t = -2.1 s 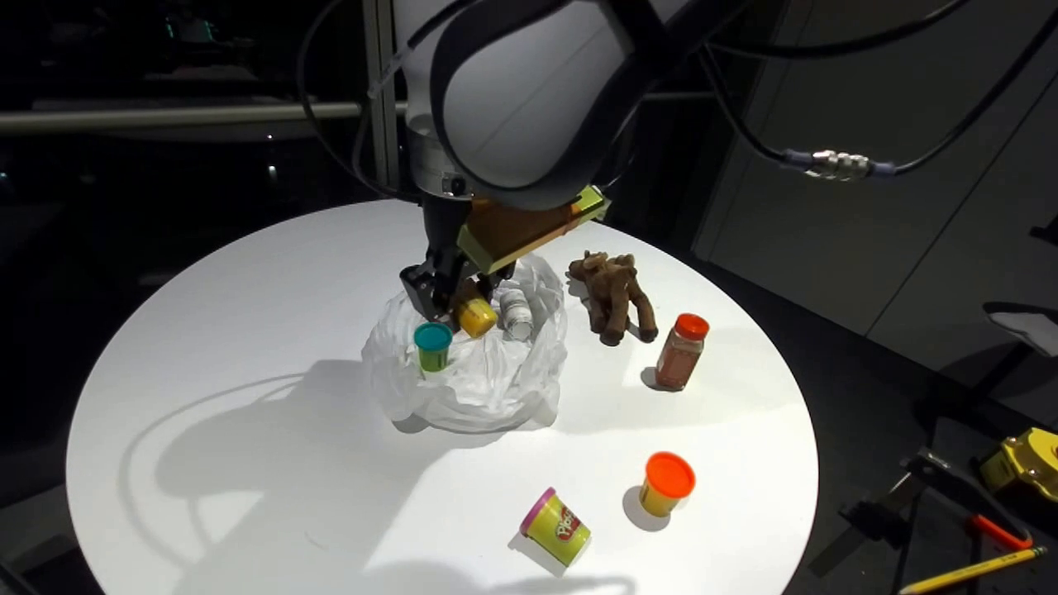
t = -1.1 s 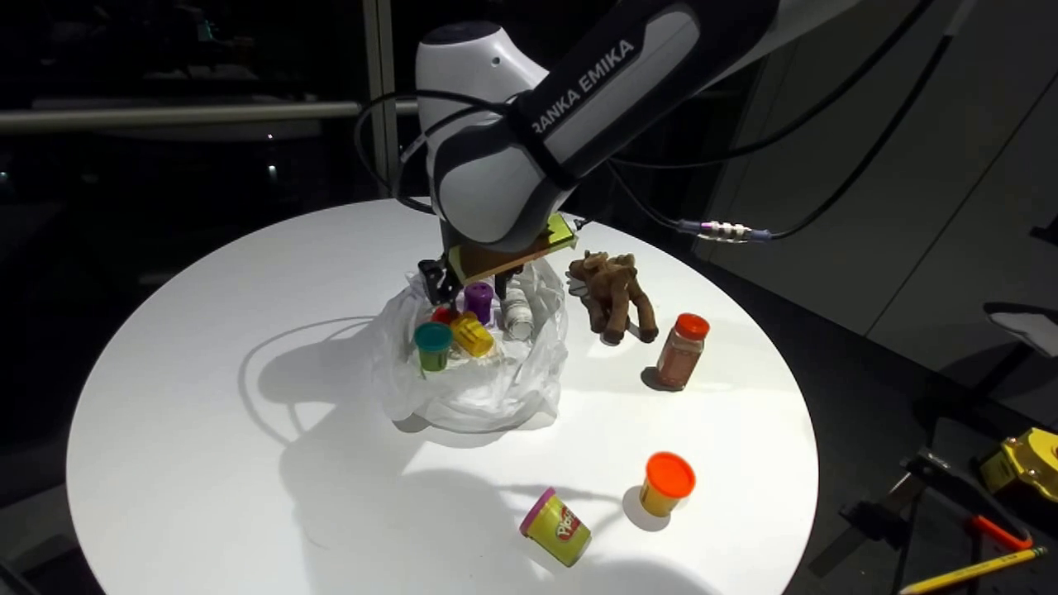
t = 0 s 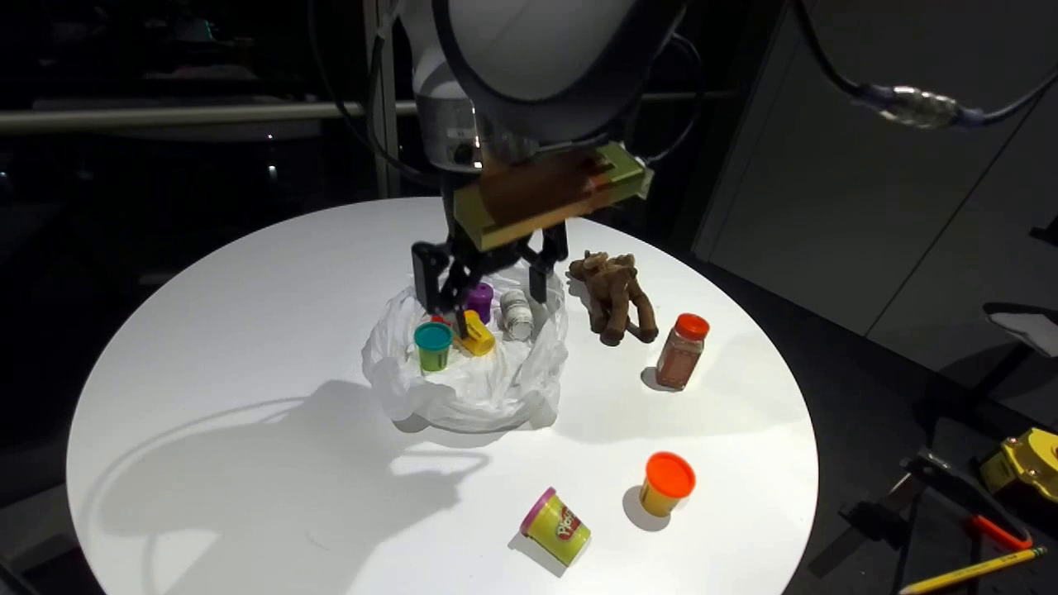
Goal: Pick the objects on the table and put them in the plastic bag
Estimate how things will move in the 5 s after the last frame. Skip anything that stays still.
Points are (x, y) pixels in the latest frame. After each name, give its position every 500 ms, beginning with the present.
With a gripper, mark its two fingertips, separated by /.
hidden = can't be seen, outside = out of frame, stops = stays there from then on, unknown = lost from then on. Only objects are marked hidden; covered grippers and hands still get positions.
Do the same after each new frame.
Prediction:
Play-Doh tub with pink lid: (555, 527) (555, 527) (555, 527) (556, 528) (552, 507) (536, 450) (486, 301) (478, 309) (477, 336) (471, 340) (461, 338)
gripper: (536, 299)/(465, 332) (578, 451)/(523, 516) (593, 488)/(558, 567) (585, 489)/(550, 564) (576, 505)/(553, 555) (550, 464)/(531, 494) (489, 285)/(460, 298) (495, 302)/(468, 312) (492, 336)/(465, 346) (488, 336)/(461, 343) (485, 312)/(441, 318)

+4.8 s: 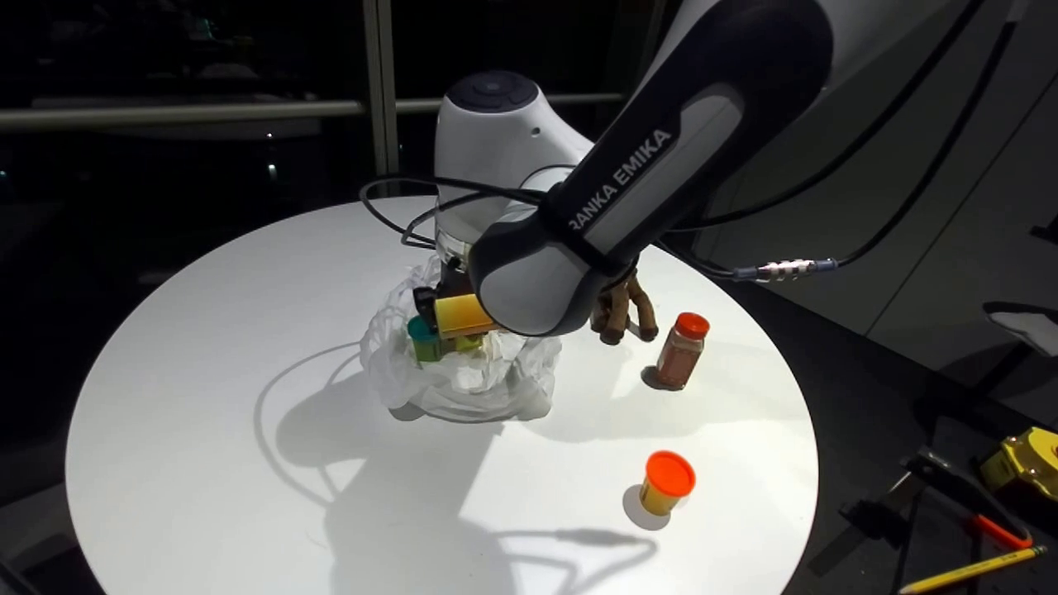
Play-Doh tub with orange lid: (666, 484) (666, 484) (666, 484) (666, 484) (666, 484) (666, 484) (667, 485) (667, 485) (659, 468) (627, 399) (596, 329)
gripper: (482, 331)/(450, 337) (492, 269)/(432, 273) (529, 261)/(464, 272) (631, 312)/(560, 350) (687, 372)/(632, 412) (689, 409)/(637, 446) (692, 428)/(644, 475) (698, 441)/(650, 489) (698, 457)/(658, 499) (684, 464)/(658, 492) (646, 341)/(616, 362)

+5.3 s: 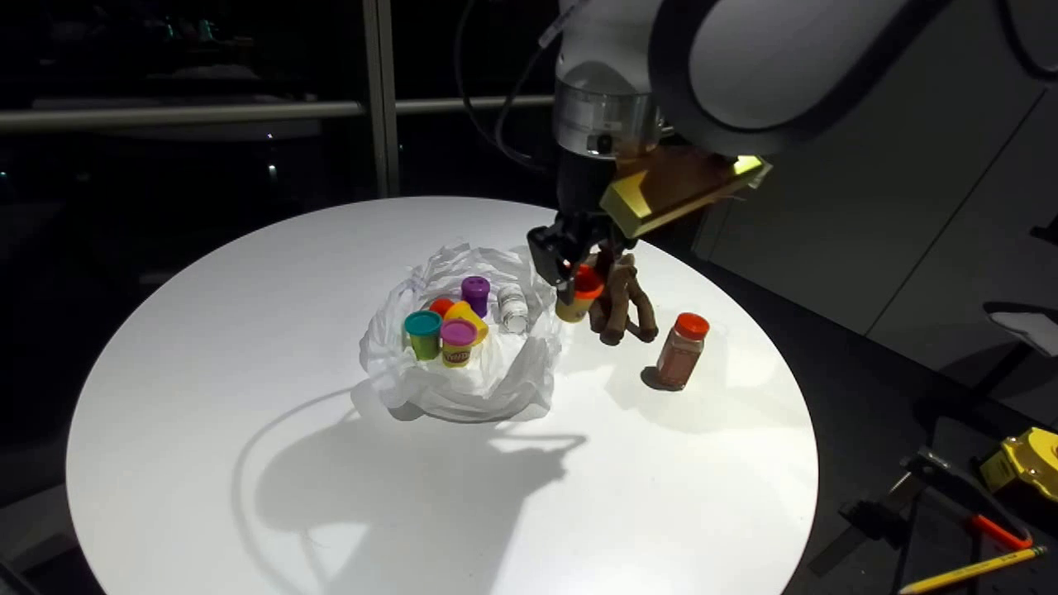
Play-Doh tub with orange lid: (579, 293) (527, 302) (506, 324) (495, 338) stops
spice jar with red lid: (681, 352) (681, 352) (681, 352) (681, 352) (681, 352) (681, 352) (681, 352) (681, 352) (681, 352) (683, 350) (679, 321)
gripper: (600, 282)/(567, 299) (546, 296)/(514, 310) (524, 316)/(493, 328) (511, 330)/(482, 342) (523, 299)/(471, 320) (596, 245)/(539, 263) (710, 264)/(644, 267) (735, 314)/(666, 306) (727, 336)/(660, 325) (713, 337)/(674, 330) (702, 303)/(669, 300)

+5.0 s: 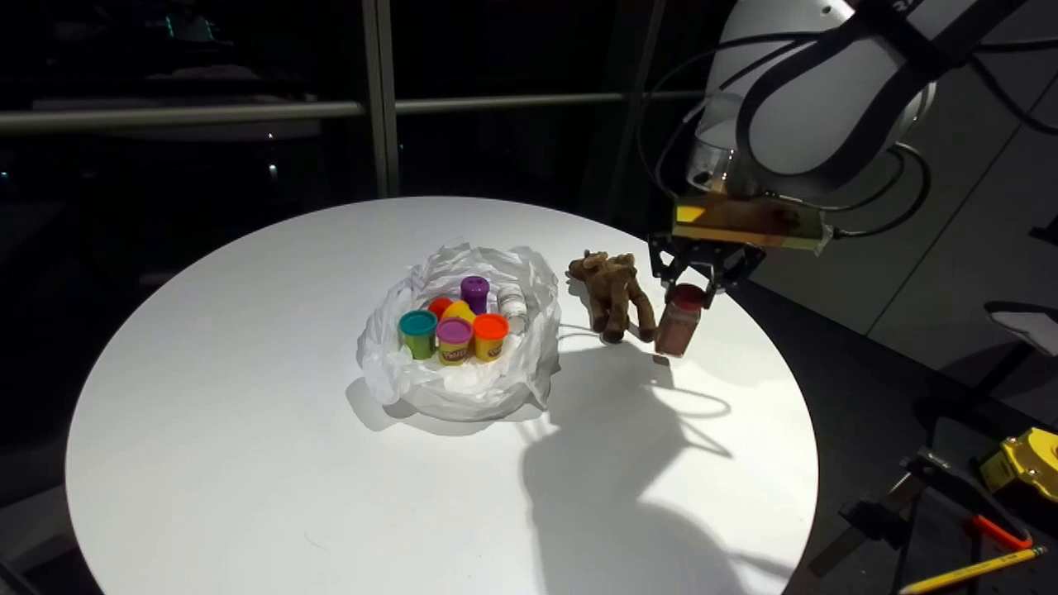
spice jar with red lid: (679, 321) (585, 243) (509, 292) (480, 335) (458, 349) stops
brown plush animal: (613, 294) (613, 294) (613, 294) (613, 294) (613, 294) (613, 294) (613, 294) (613, 294) (613, 294) (616, 296) (615, 247)
gripper: (702, 303)/(669, 300) (610, 220)/(573, 219) (526, 270)/(488, 273) (501, 320)/(465, 326) (476, 332)/(439, 339) (492, 298)/(431, 311) (580, 216)/(519, 222) (653, 244)/(603, 255) (645, 273)/(597, 278) (633, 291)/(604, 294) (625, 253)/(616, 253)

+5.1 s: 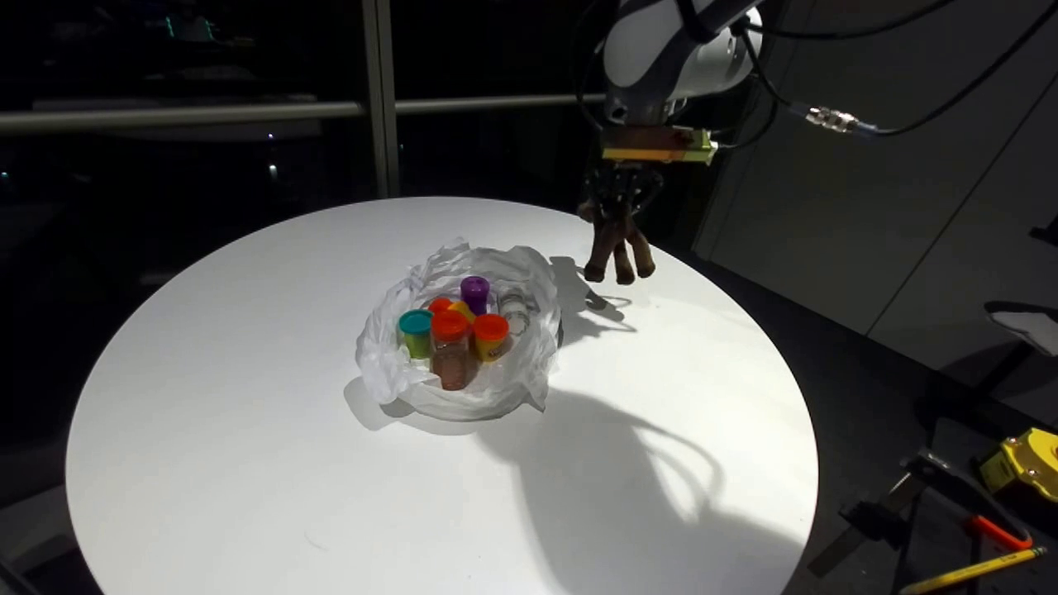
brown plush animal: (615, 233) (563, 195) (513, 229) (530, 271) (544, 291) (526, 287) (515, 289) (515, 302) (508, 308) (493, 306) (483, 304)
gripper: (618, 229)/(611, 229) (565, 182)/(557, 183) (510, 217)/(502, 219) (527, 257)/(520, 259) (549, 279)/(542, 283) (517, 262)/(510, 266) (511, 268)/(505, 272) (526, 286)/(520, 291) (502, 289)/(489, 299) (490, 239)/(443, 268) (483, 236)/(423, 267)

